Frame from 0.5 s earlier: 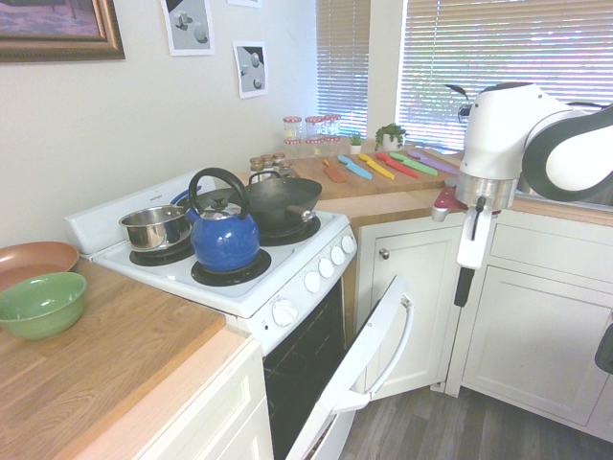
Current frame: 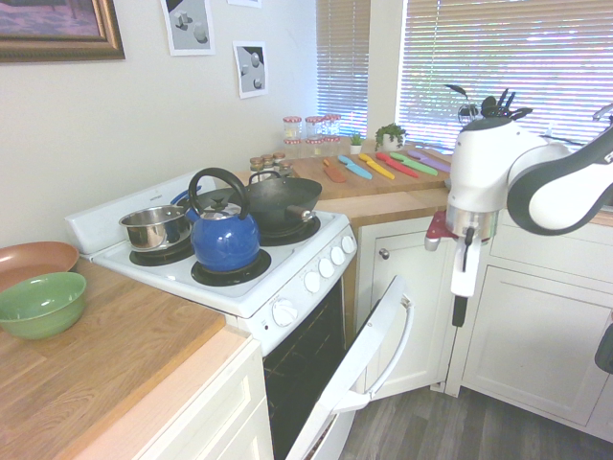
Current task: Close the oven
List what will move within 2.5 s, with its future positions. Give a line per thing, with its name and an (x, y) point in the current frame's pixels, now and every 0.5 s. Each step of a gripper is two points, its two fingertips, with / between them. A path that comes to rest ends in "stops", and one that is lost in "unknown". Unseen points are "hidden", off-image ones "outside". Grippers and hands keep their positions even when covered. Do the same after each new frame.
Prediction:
white oven door: (347, 385) (347, 385) (347, 385) (341, 387) (335, 389) (329, 391)
robot gripper: (457, 325)/(460, 323) (434, 371)/(437, 368) (403, 357)/(405, 355) (390, 357)/(392, 354) (377, 356)/(380, 353) (364, 356)/(367, 353)

